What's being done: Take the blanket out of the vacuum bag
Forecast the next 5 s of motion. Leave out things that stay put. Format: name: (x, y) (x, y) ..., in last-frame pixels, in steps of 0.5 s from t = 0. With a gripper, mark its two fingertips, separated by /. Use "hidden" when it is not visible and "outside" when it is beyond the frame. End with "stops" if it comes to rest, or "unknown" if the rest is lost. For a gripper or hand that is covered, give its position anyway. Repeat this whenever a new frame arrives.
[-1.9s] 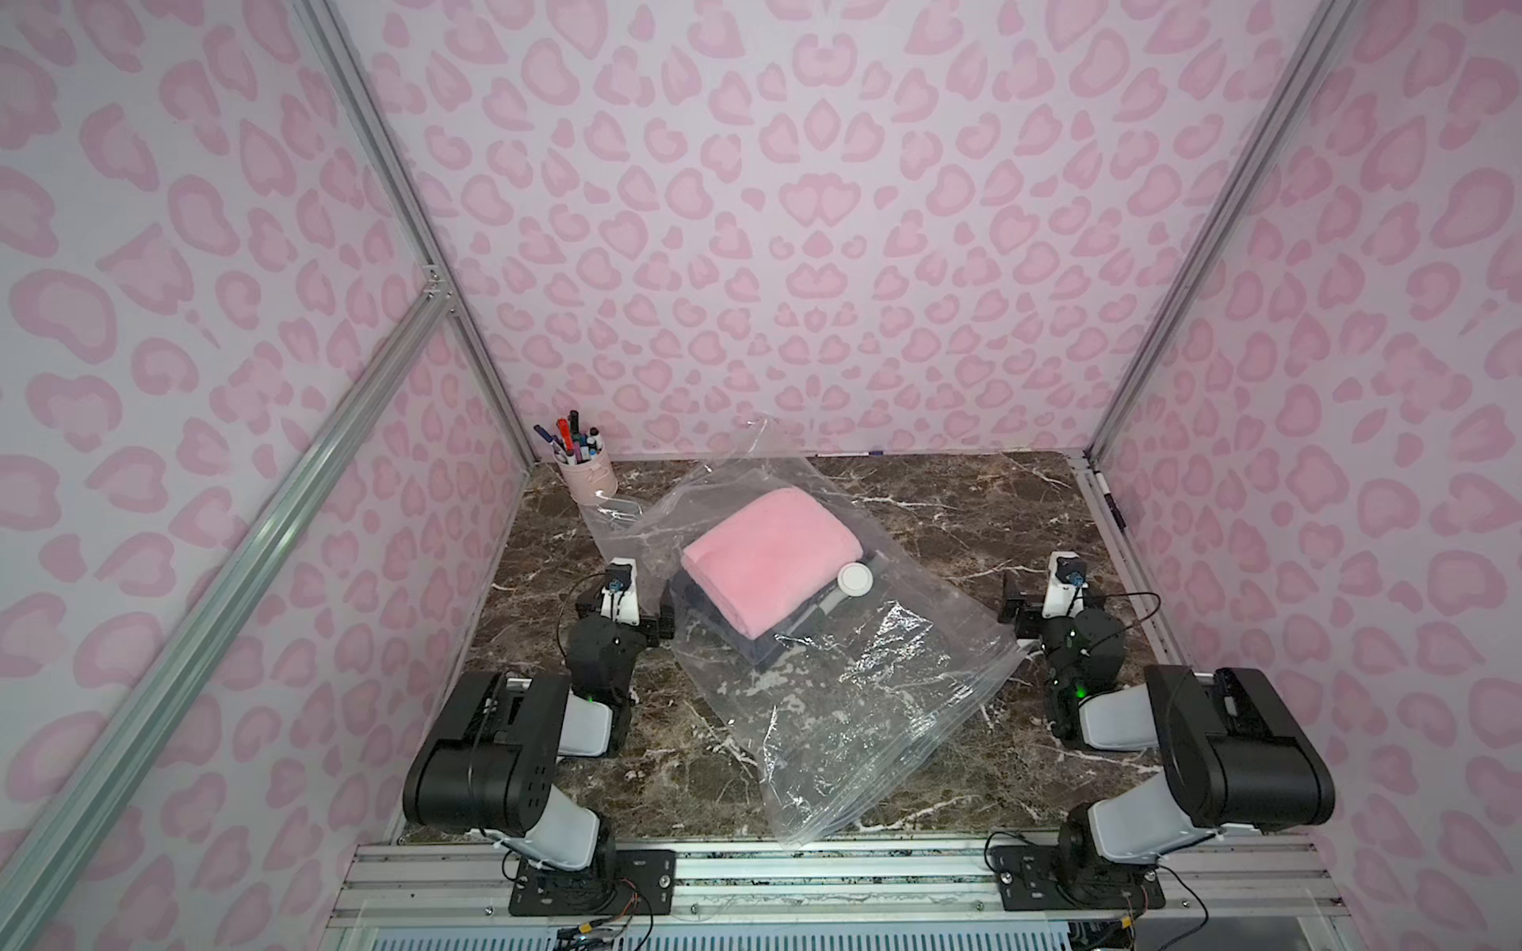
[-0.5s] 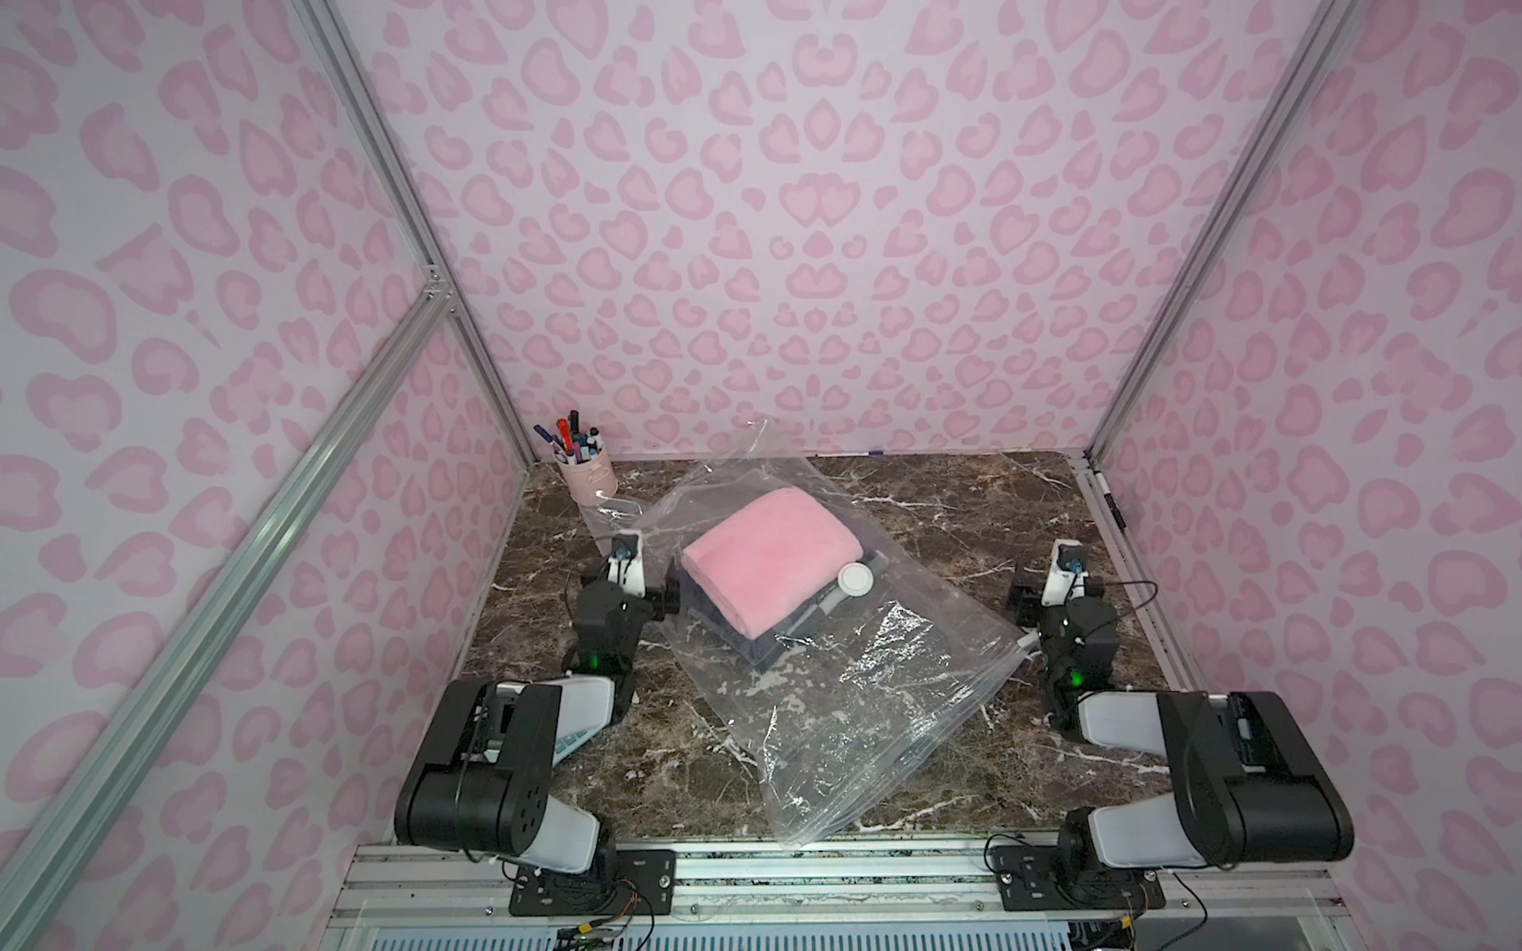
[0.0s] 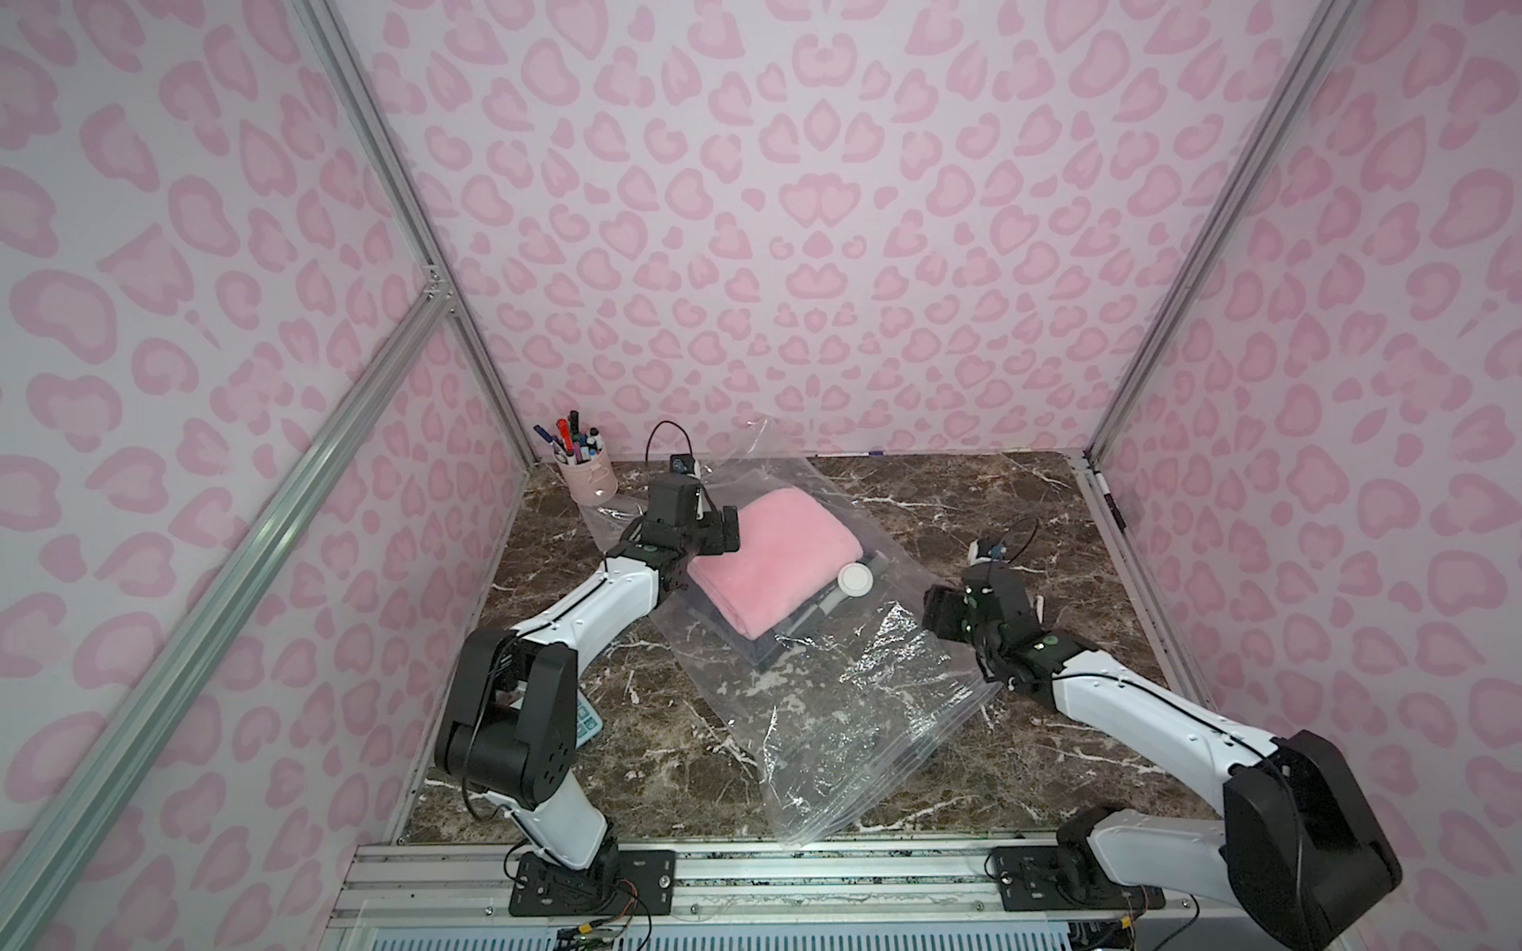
clear plastic vacuum bag: (808, 630) (794, 630) (786, 624) (787, 621) (789, 618) (792, 616) (785, 604) (778, 592) (773, 582) stops
small pale pink stapler: (1030, 611) (1030, 611) hidden hidden hidden (1030, 611) hidden hidden hidden (1055, 652) (1101, 708)
robot's left gripper: (678, 518)/(730, 516) (666, 571)/(711, 558) (655, 610)/(703, 590) (643, 550)/(699, 539) (872, 643)/(918, 684) (915, 684)/(953, 734) (916, 687)/(924, 698) (897, 605)/(897, 605) (852, 541)/(852, 541) (842, 516)/(842, 516) (838, 514)/(838, 514)
robot's right gripper: (928, 594)/(975, 603) (901, 658)/(947, 667) (883, 608)/(927, 613) (870, 523)/(917, 522) (1080, 579)/(1128, 612) (1076, 600)/(1121, 634) (1046, 612)/(1089, 640) (1016, 599)/(1060, 620) (1021, 603)/(1040, 611) (1042, 644)/(1059, 653) (1100, 707)/(1114, 722)

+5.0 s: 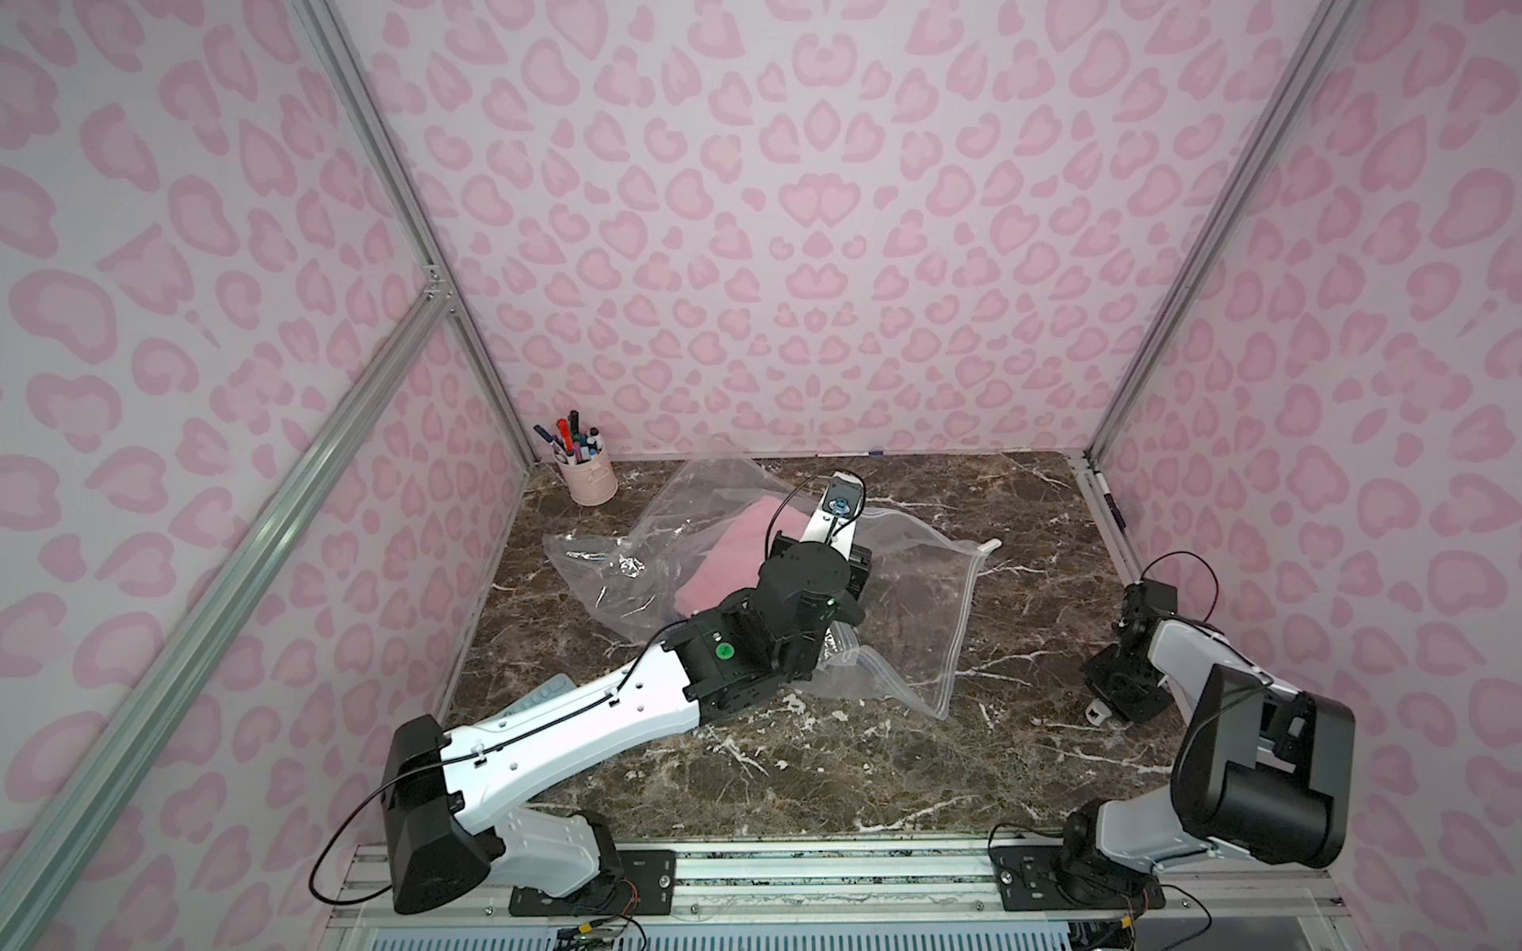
pink folded blanket: (754, 563) (754, 563) (754, 563) (754, 563) (752, 563) (751, 563) (748, 561) (744, 559) (767, 565) (843, 570) (957, 534)
robot's right gripper: (1100, 707)/(1114, 722) (1101, 701)/(1130, 733) (944, 541)/(994, 569) (872, 570)/(917, 590) (852, 564)/(891, 587) (794, 565)/(828, 584) (788, 570)/(815, 585) (770, 567)/(792, 577) (784, 554)/(787, 555) (847, 583)/(850, 585) (982, 515)/(985, 517)

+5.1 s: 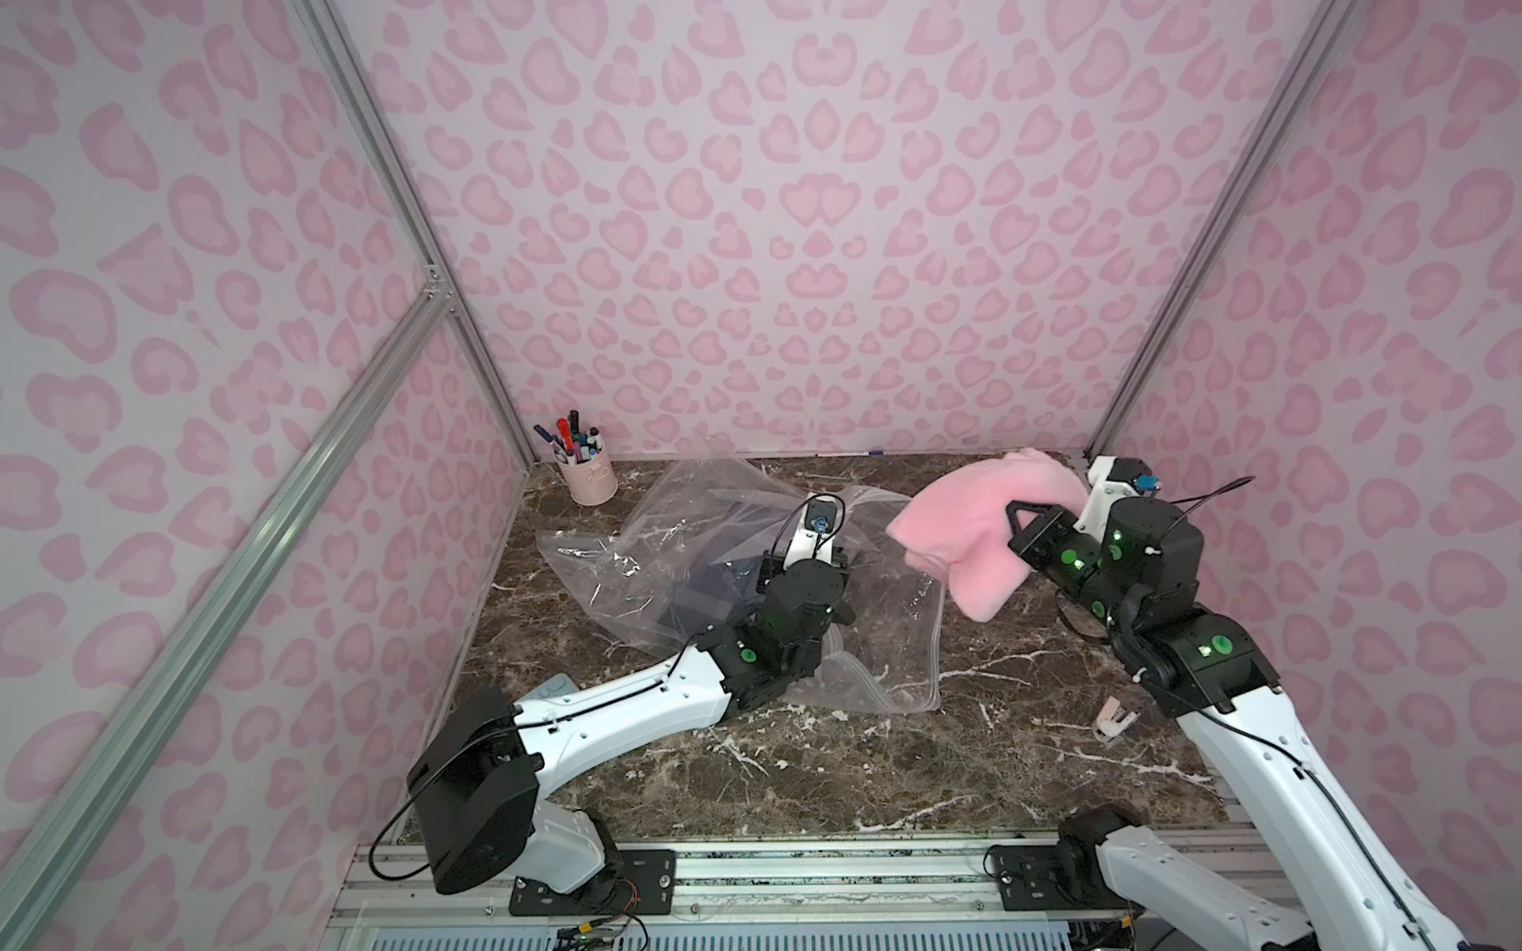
pink folded blanket: (982, 523) (1018, 518) (1034, 487) (1045, 552) (1039, 578) (1031, 582) (1030, 589) (1029, 567) (1032, 516) stops
robot's right gripper: (1009, 505)/(1013, 508) (1050, 487)/(1053, 490) (1065, 475)/(1067, 478) (1084, 586)/(1087, 590) (1062, 564)/(1092, 581) (989, 556)/(1025, 563) (956, 550)/(990, 558) (1010, 552)/(1014, 553) (986, 487)/(989, 488) (974, 484)/(1007, 490) (1002, 520)/(1029, 535)

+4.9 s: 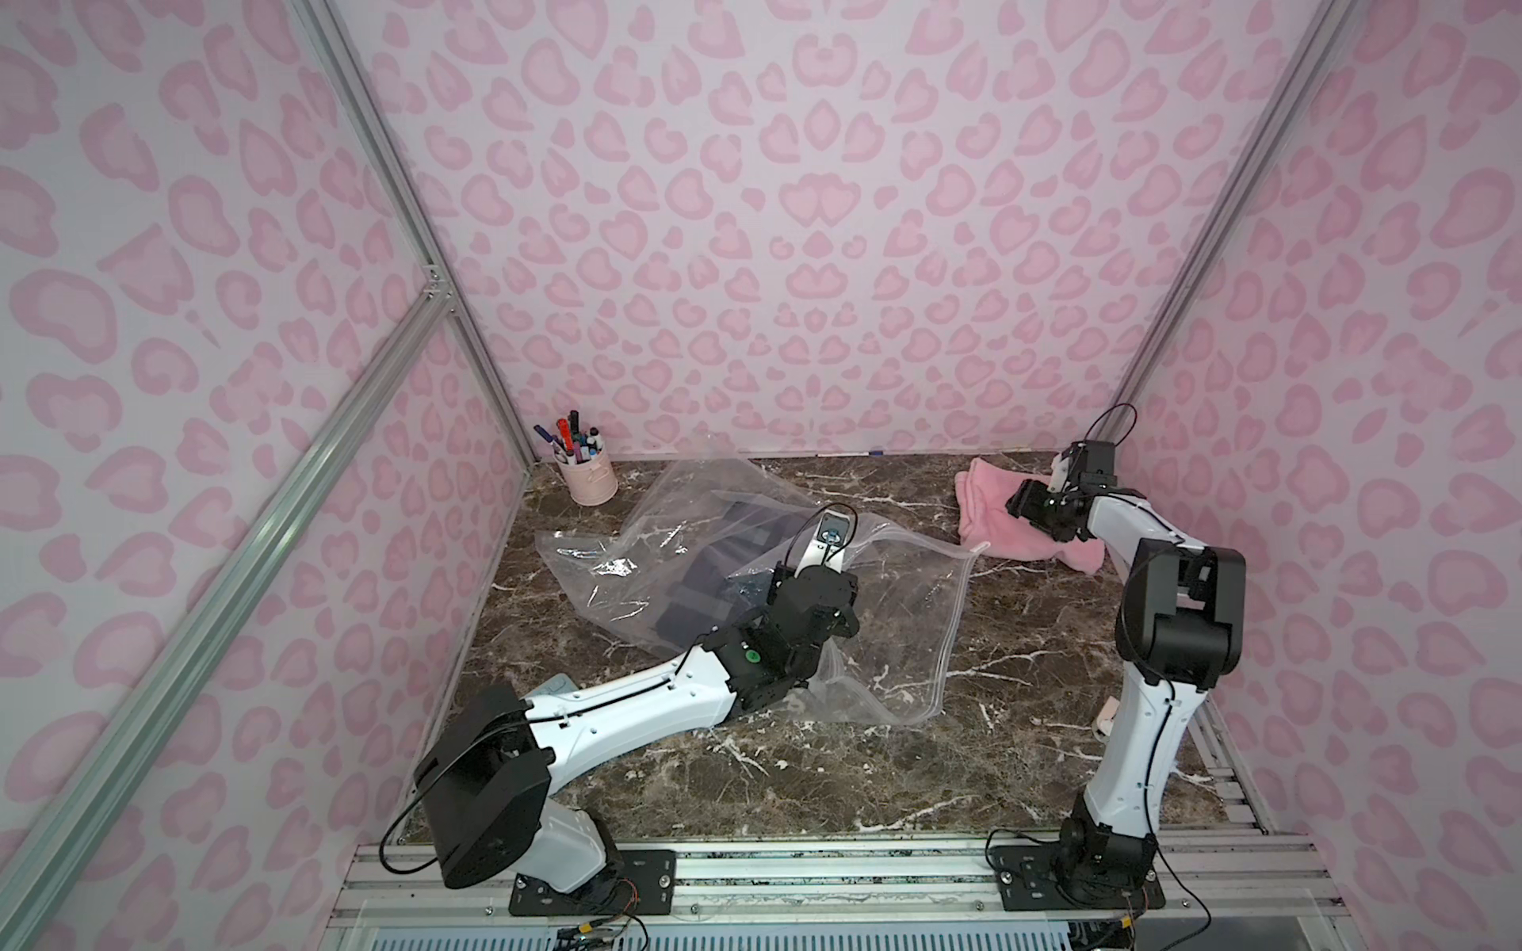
robot's right gripper: (1007, 503)/(1037, 519) (1011, 481)/(1043, 495) (969, 545)/(1004, 552) (979, 598)/(1014, 606) (887, 629)/(921, 635) (821, 601)/(856, 607) (790, 606)/(824, 611) (781, 610)/(813, 616) (771, 607)/(801, 611) (755, 596)/(786, 598) (744, 599)/(773, 601)

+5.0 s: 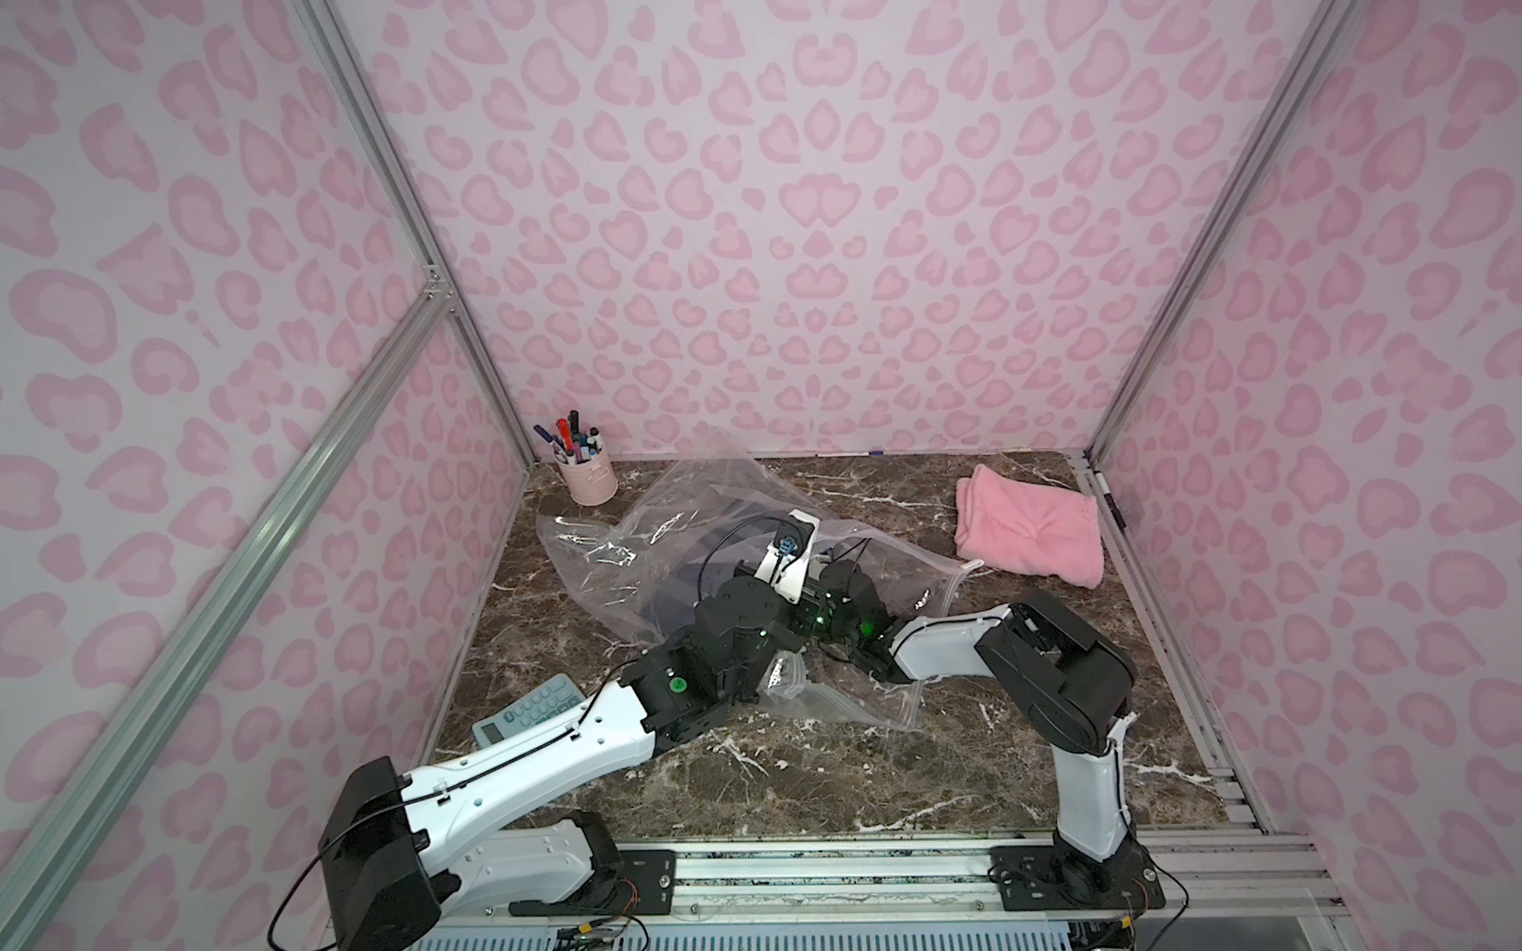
clear plastic vacuum bag: (747, 580) (740, 577) (739, 578) (739, 580) (737, 578) (742, 583) (743, 585) (740, 587) (738, 584) (724, 579) (691, 564)
navy plaid blanket: (723, 571) (718, 569) (722, 573) (750, 584) (813, 613) (864, 604) (888, 639) (897, 654) (921, 640) (959, 627) (957, 651)
black and white houndstooth blanket: hidden hidden hidden hidden (718, 582) (723, 585) (726, 587) (728, 587) (727, 587) (718, 581) (687, 566)
robot's left gripper: (809, 544)/(809, 544) (808, 545)/(808, 545) (807, 546)/(807, 546) (798, 540)/(798, 540) (789, 539)/(789, 539) (800, 546)/(800, 546) (793, 544)/(793, 544) (785, 545)/(785, 545) (772, 560)/(772, 560) (752, 556)/(752, 556) (696, 519)/(696, 519)
robot's right gripper: (743, 599)/(772, 600) (733, 583)/(758, 583) (745, 580)/(748, 580) (758, 578)/(762, 578) (831, 593)/(834, 593) (888, 568)/(891, 569) (919, 651)/(923, 653) (948, 660)/(952, 663) (970, 635)/(974, 638) (1015, 606)/(1019, 609) (1012, 656)/(1016, 659)

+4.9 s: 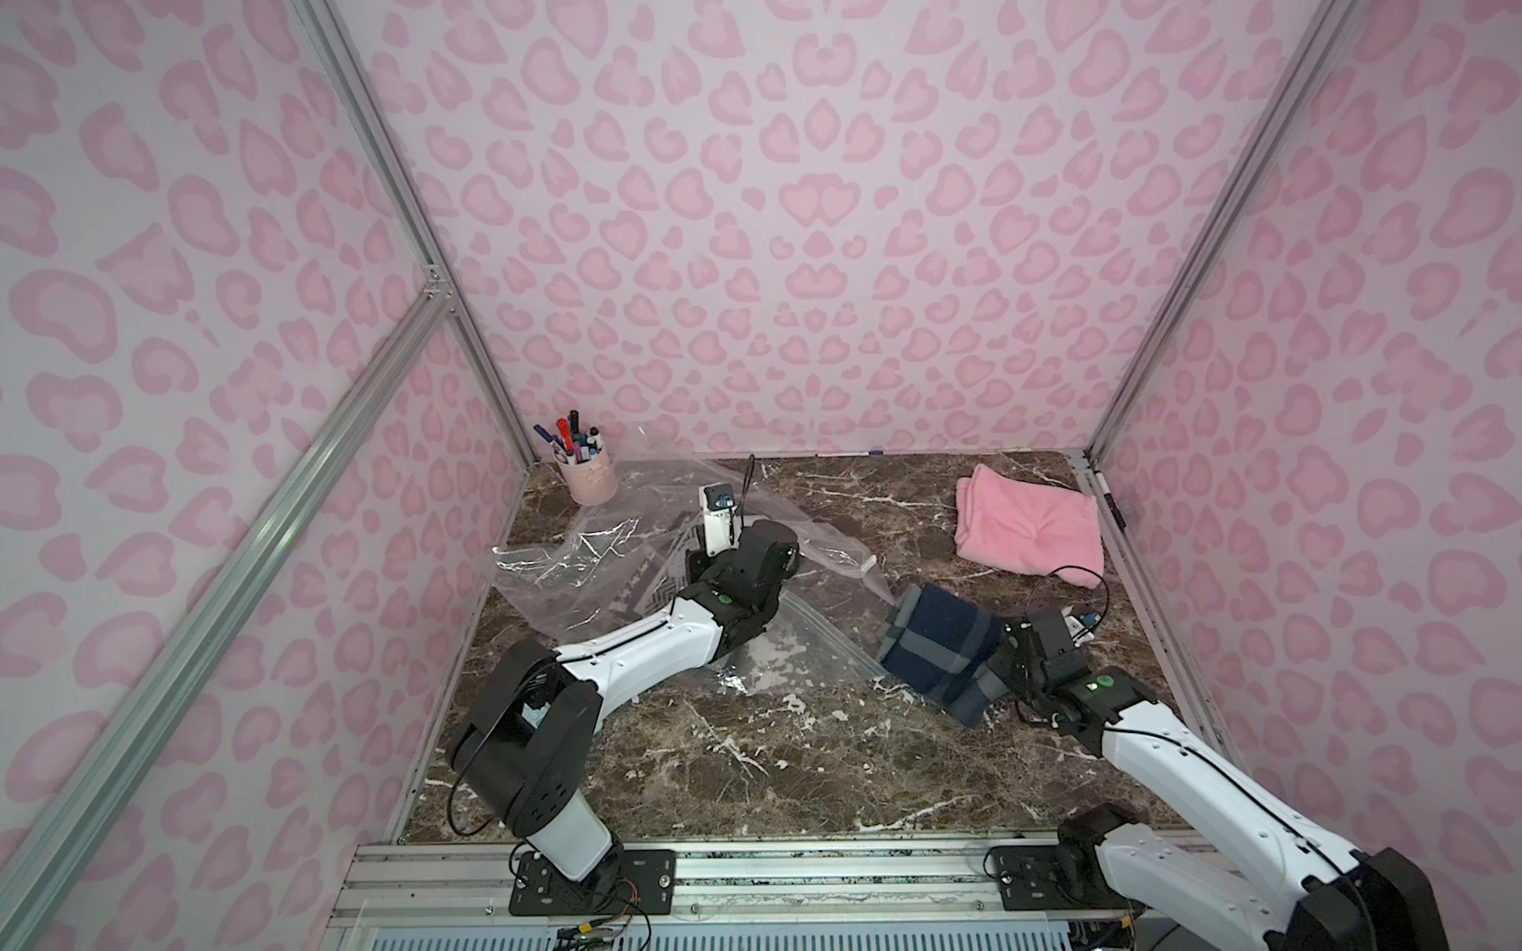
navy plaid blanket: (951, 651) (978, 648) (1001, 647) (996, 666) (997, 668) (1004, 676) (1015, 685) (1020, 684) (1018, 680) (995, 676) (984, 668)
robot's left gripper: (700, 528)/(700, 528) (710, 513)/(710, 513) (719, 526)/(719, 526) (732, 525)/(732, 525) (734, 530)/(734, 530) (732, 535)/(732, 535) (725, 541)/(725, 541) (725, 545)/(725, 545) stops
robot's right gripper: (1012, 655)/(1016, 659) (1039, 658)/(1042, 662) (1042, 647)/(1052, 658) (1014, 659)/(1062, 710) (977, 665)/(1042, 701) (936, 659)/(1000, 667) (922, 663)/(982, 658) (941, 661)/(995, 663) (969, 663)/(970, 663) (953, 653)/(957, 654) (970, 626)/(974, 627)

